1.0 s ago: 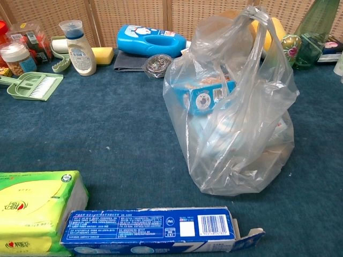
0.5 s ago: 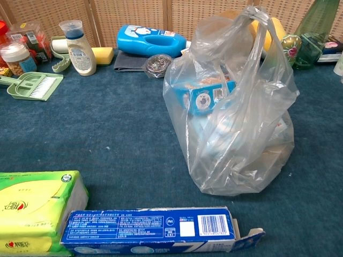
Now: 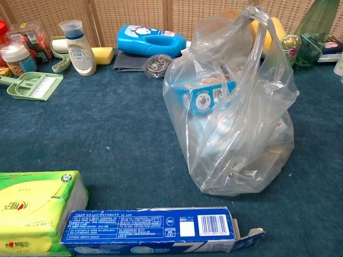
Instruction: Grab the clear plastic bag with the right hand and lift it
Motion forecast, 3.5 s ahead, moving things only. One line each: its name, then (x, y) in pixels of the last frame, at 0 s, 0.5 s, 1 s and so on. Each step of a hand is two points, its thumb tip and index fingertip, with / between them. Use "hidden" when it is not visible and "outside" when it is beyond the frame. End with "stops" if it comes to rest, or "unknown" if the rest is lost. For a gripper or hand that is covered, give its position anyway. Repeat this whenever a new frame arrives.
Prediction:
clear plastic bag with groceries: (232, 109) (232, 109) (232, 109) (230, 109) (228, 104) (228, 93) (244, 79) (263, 48)
right five-fingered robot hand: outside (339, 17)/(303, 47) (300, 11)/(271, 46) (256, 3)/(228, 46) (239, 0)/(207, 46) outside outside outside

